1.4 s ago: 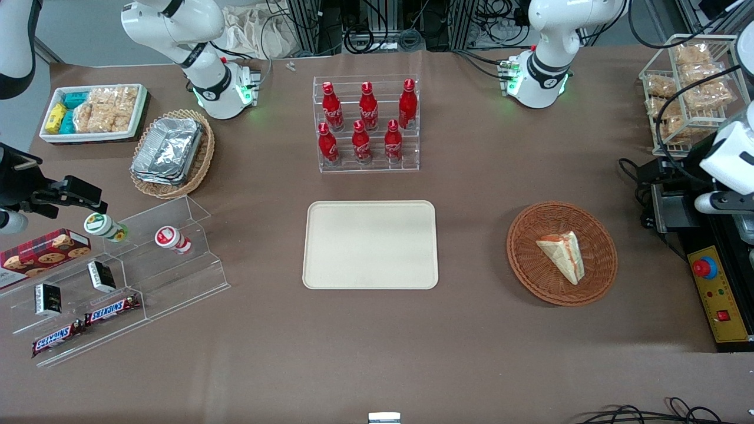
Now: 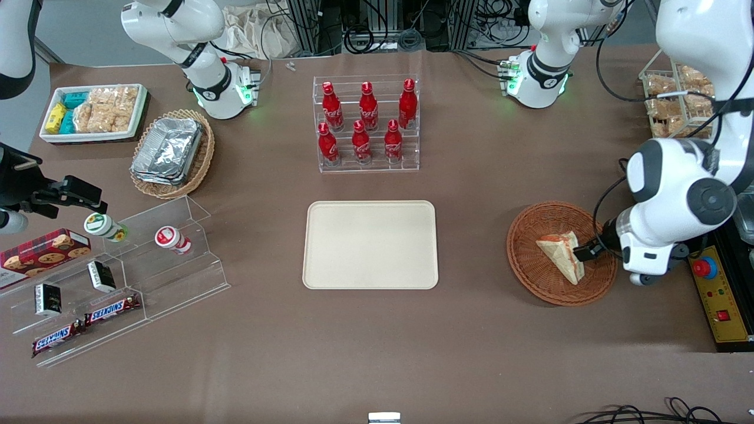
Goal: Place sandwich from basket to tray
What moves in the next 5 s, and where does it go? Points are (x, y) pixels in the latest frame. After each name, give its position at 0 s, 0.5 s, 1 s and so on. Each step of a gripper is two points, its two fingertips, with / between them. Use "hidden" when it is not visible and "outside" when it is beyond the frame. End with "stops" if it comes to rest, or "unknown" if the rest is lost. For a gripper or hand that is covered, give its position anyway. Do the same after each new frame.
wrapped triangular sandwich: (564, 254) (564, 254) (564, 254) (564, 254) (573, 253) (589, 236) (513, 238) hidden hidden hidden (418, 252)
gripper: (582, 257)/(608, 236) (573, 262)/(596, 241) (564, 264)/(587, 243) (562, 259)/(577, 245) (571, 258)/(578, 251) (595, 236)/(601, 231) (517, 234)/(525, 232) (434, 257)/(440, 256) (415, 252)/(422, 252) (412, 250)/(426, 248) (421, 268)/(455, 260)

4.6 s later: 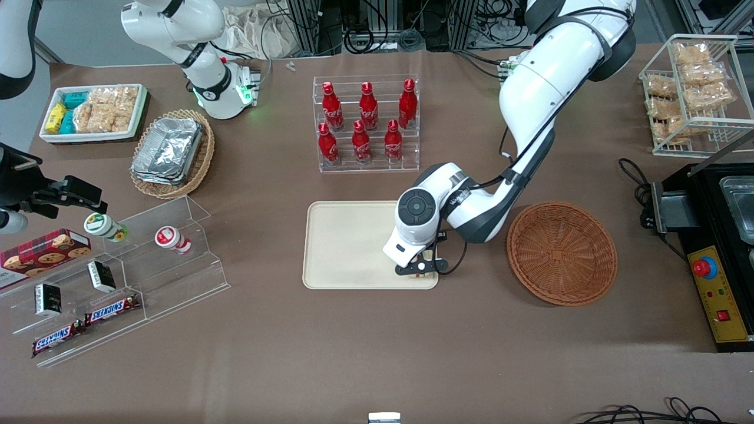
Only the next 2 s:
gripper: (411, 250)/(427, 248) (432, 270)/(467, 261) (499, 252)/(538, 240) (561, 222)/(602, 211) (602, 216)/(644, 208)

